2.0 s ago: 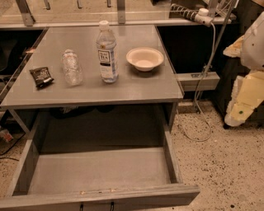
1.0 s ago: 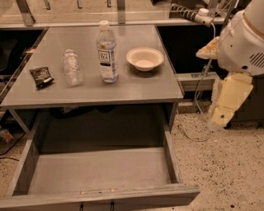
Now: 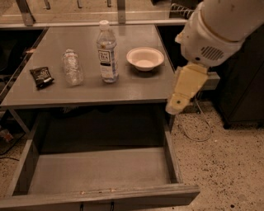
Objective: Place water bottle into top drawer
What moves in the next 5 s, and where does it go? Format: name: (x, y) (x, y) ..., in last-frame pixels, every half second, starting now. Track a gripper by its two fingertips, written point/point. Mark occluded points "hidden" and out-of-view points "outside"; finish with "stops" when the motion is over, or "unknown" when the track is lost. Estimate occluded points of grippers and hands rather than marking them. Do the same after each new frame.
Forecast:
robot gripper: (172, 111)/(176, 40) (159, 100)/(168, 30) (138, 93)/(151, 23) (110, 90)/(122, 22) (95, 92)/(107, 23) (79, 94)/(90, 26) (61, 90)/(73, 25) (60, 88)/(72, 23) (55, 81)/(69, 22) (54, 75)/(69, 20) (57, 75)/(72, 22)

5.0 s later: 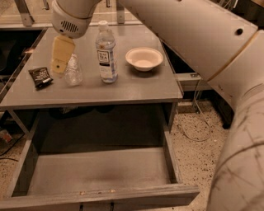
robot gripper: (57, 75)/(72, 22) (52, 77)/(64, 25) (49, 79)/(54, 27) (48, 77)/(55, 27) (47, 74)/(62, 29) (47, 71)/(67, 32) (46, 70)/(68, 35) (54, 73)/(76, 42) (59, 77)/(82, 47) (61, 76)/(83, 51) (62, 76)/(78, 57)

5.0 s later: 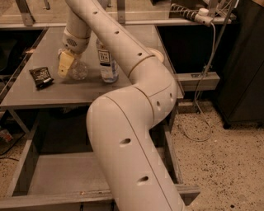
clear plastic water bottle: (73, 65) (73, 65) (72, 64) (71, 61) (65, 56) (58, 52) (53, 47) (52, 47) (49, 48) (45, 51) (47, 57)
robot gripper: (62, 76)/(78, 57) (63, 75)/(76, 59) (65, 73)/(74, 61) (66, 70)/(73, 59) (64, 66)/(71, 54) (60, 62)/(67, 50) (57, 58)/(64, 46) (57, 58)/(63, 46) (53, 59)/(60, 46) (49, 62)/(56, 49) (49, 68)/(57, 54)

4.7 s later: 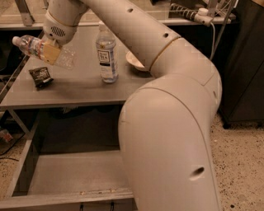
clear plastic water bottle: (45, 52) (47, 59) (53, 67) (60, 75) (62, 82) (68, 94) (75, 115) (78, 133) (77, 154) (75, 160) (75, 162)
robot gripper: (49, 63)/(56, 50) (50, 70)/(57, 56) (54, 78)/(61, 64) (58, 86)/(66, 72) (60, 93)/(68, 79) (65, 106)/(74, 91) (69, 127)/(79, 112) (71, 146)/(81, 131) (69, 166)/(79, 151) (68, 171)/(78, 157) (68, 173)/(78, 160)

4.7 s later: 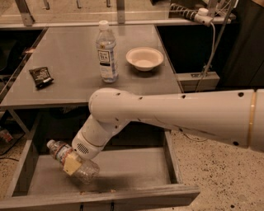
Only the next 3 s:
clear plastic water bottle: (74, 162) (75, 162) (75, 163) (76, 163) (75, 164) (74, 166) (78, 167)
robot gripper: (68, 173)/(78, 159) (69, 173)/(78, 160) (70, 172)/(79, 160) (71, 172)/(79, 160) (70, 172)/(79, 161) (64, 178)/(85, 157) (58, 184)/(91, 151)

